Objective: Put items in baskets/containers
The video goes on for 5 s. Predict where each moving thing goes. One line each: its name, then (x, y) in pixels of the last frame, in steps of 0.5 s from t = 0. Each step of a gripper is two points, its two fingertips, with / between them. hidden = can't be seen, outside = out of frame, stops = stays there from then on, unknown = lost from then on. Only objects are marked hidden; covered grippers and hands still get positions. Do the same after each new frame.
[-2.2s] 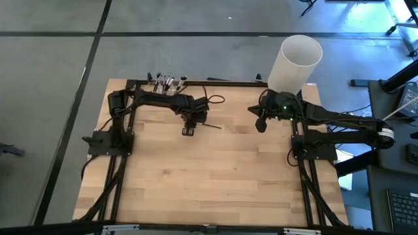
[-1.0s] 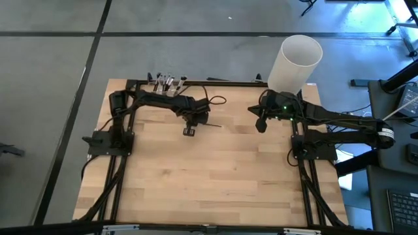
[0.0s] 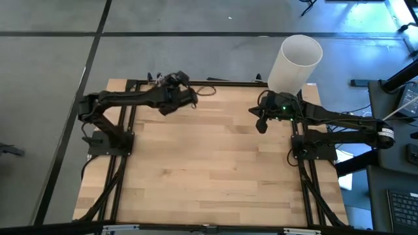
robot's left gripper: (171, 76)/(171, 76) (149, 68)/(148, 68) (152, 70)/(152, 70) (156, 74)/(156, 74) (163, 70)/(159, 73) (162, 54)/(163, 60) (191, 86)/(194, 89) (189, 109)/(191, 112) (172, 114)/(173, 117) (167, 110)/(168, 113) (170, 119)/(170, 119)
robot's right gripper: (249, 110)/(249, 110) (249, 110)/(249, 110) (248, 112)/(248, 111) (248, 112)/(248, 111) (248, 112)/(248, 111) (249, 113)/(249, 112) (247, 123)/(247, 122) (255, 137)/(255, 136) (264, 135)/(264, 134) (269, 132)/(269, 131) (280, 130)/(280, 129)

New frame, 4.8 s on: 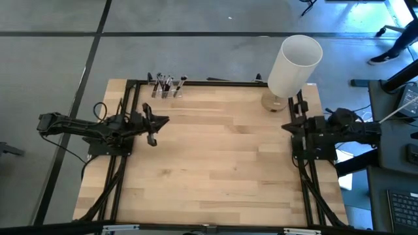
robot's left gripper: (169, 117)/(169, 119) (170, 119)/(170, 119) (169, 120)/(169, 120) (170, 121)/(170, 121) (171, 131)/(171, 131) (173, 131)/(173, 131) (172, 133)/(172, 133) (168, 134)/(168, 134) stops
robot's right gripper: (280, 127)/(280, 126) (272, 130)/(272, 129) (266, 131)/(266, 130) (262, 133)/(262, 132) (263, 138)/(263, 137) (263, 142)/(262, 142) (261, 141)/(261, 141) (261, 141)/(261, 141) (261, 141)/(261, 140) (265, 139)/(265, 138) (265, 138)/(265, 138)

